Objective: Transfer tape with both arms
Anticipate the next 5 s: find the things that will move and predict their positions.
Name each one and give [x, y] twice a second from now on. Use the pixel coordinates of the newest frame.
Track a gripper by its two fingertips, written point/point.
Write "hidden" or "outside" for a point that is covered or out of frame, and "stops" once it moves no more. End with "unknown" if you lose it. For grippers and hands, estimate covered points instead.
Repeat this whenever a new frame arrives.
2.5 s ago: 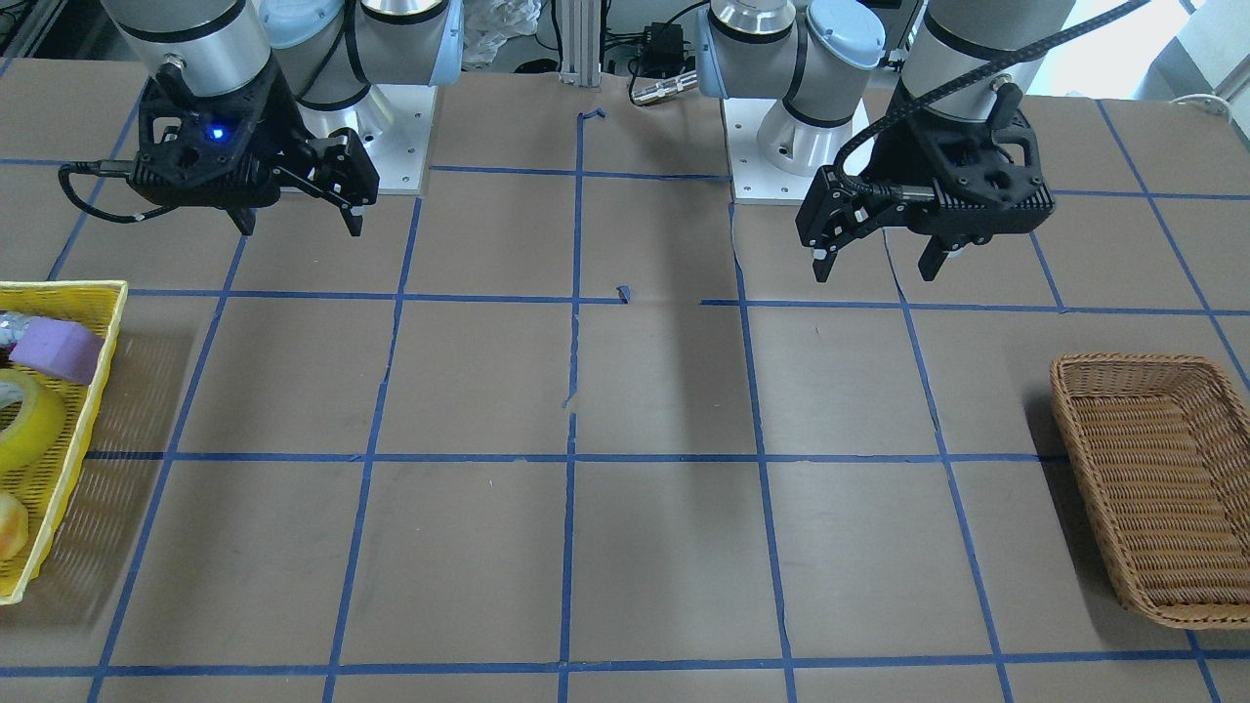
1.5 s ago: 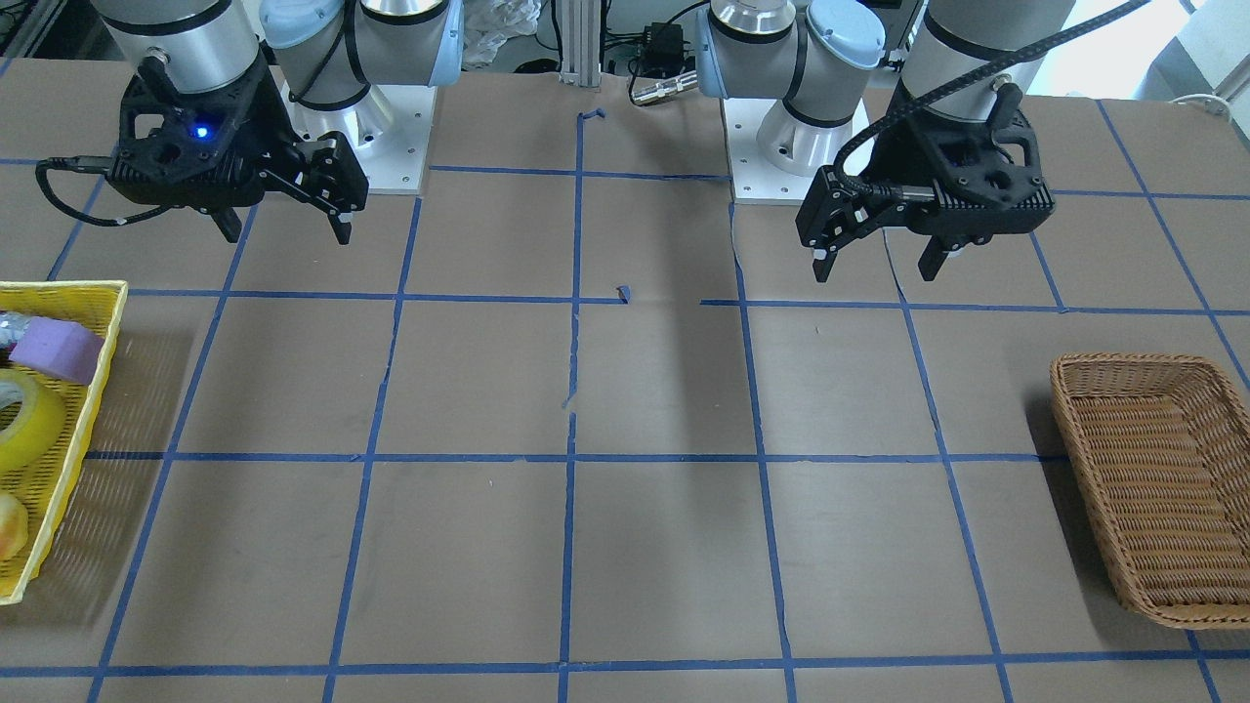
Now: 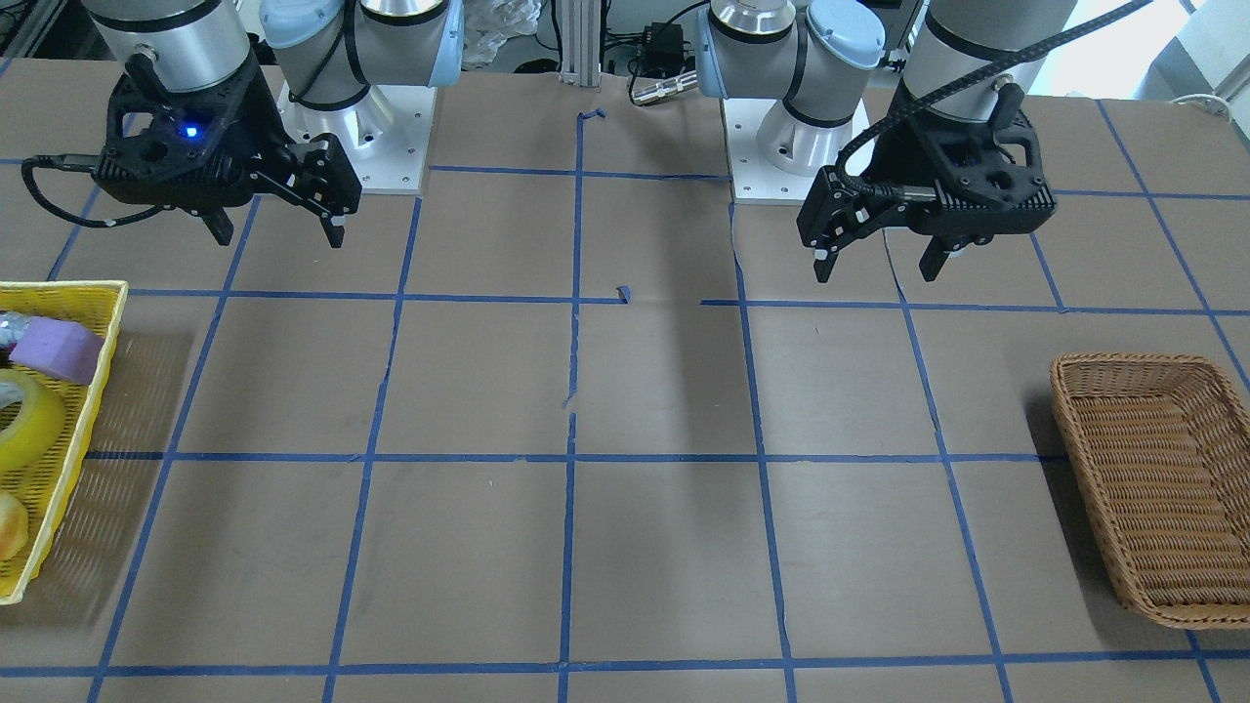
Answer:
yellow tape roll: [18, 420] [18, 420] [18, 420] [18, 420] [18, 420] [18, 420] [13, 414] [4, 401] [57, 410] [216, 450] [437, 506]
robot's right gripper: [336, 242]/[235, 240] [314, 255]/[213, 249] [109, 302]/[18, 276] outside [21, 446]/outside [37, 442]/outside [50, 444]/[13, 424] [12, 435]/outside [53, 430]/[36, 423] [290, 472]/[273, 463] [488, 524]/[474, 514]

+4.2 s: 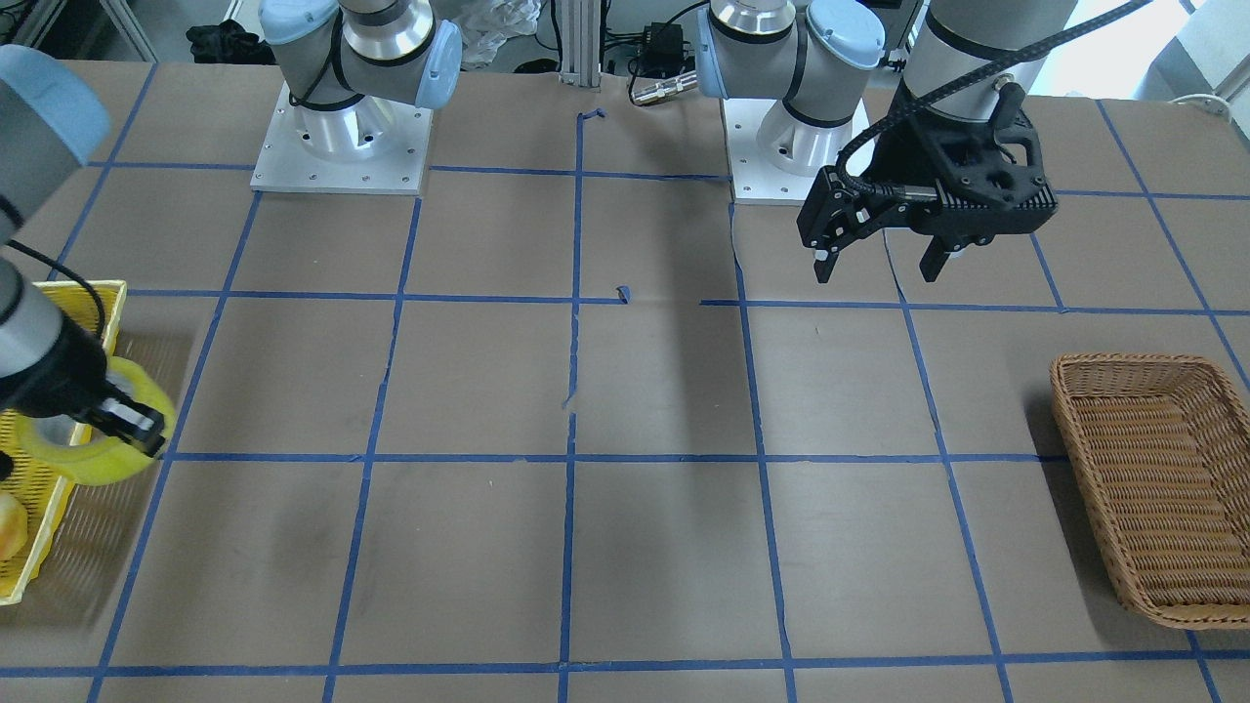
yellow tape roll: [106, 422] [326, 478] [483, 513] [523, 510] [564, 508] stops
robot's left gripper: [920, 275]/[824, 277] [922, 275]/[825, 277] [921, 275]/[825, 277] [922, 275]/[825, 277] [922, 275]/[825, 277] [921, 275]/[825, 277] [915, 280]/[819, 283] [915, 279]/[819, 282] [916, 276]/[819, 278] [916, 280]/[820, 283] [837, 372]/[750, 375]
robot's right gripper: [155, 447]/[137, 439] [411, 503]/[396, 494] [539, 530]/[526, 519] [590, 533]/[578, 523] [606, 532]/[591, 521] [606, 511]/[550, 472] [431, 458]/[355, 425] [287, 305]/[194, 289] [278, 274]/[183, 260] [315, 267]/[217, 256] [347, 277]/[250, 267]

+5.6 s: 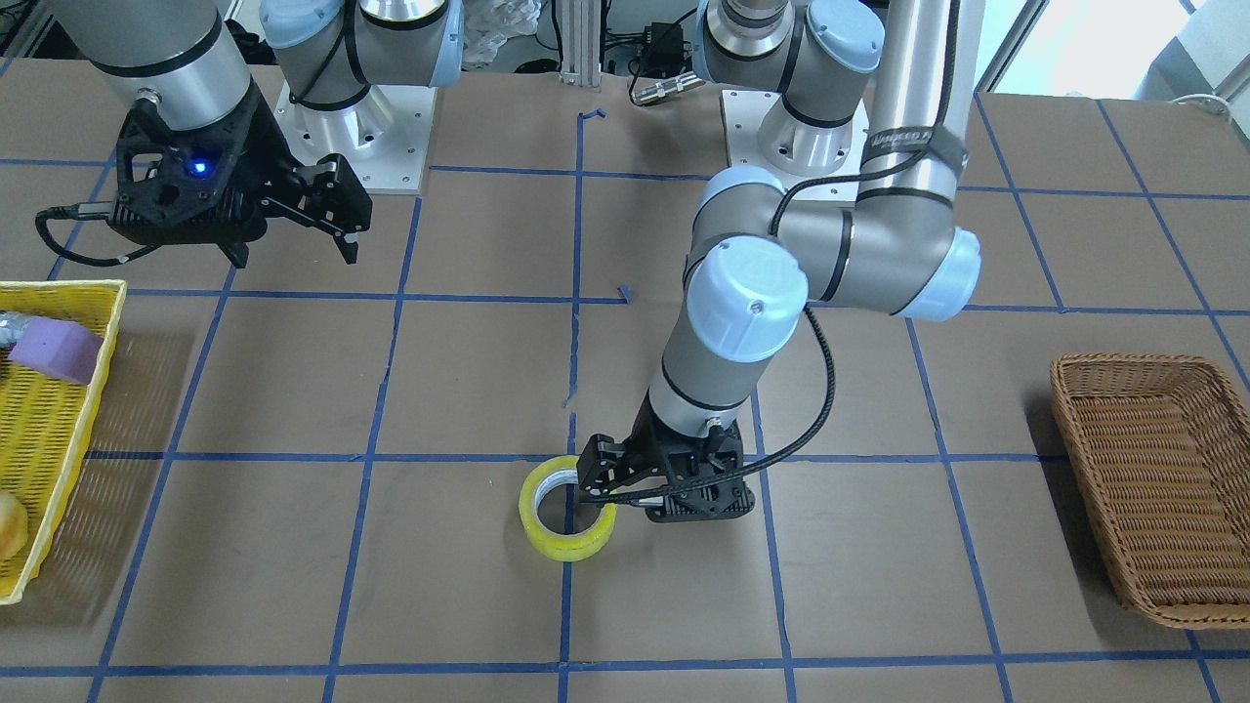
yellow tape roll: [568, 508] [568, 508] [652, 506] [743, 504] [835, 502] [951, 492] [1070, 480] [1171, 471] [1168, 476] stops
robot's left gripper: [682, 495]/[603, 499] [646, 519]/[576, 522] [619, 512]/[583, 512] [669, 514]/[651, 515] [860, 502]/[841, 503] [1119, 473]/[1100, 472] [1231, 454]/[1214, 452] [1218, 478]/[1201, 476] [1240, 470]/[1178, 462] [1125, 394]/[1036, 389] [950, 289]/[852, 290]

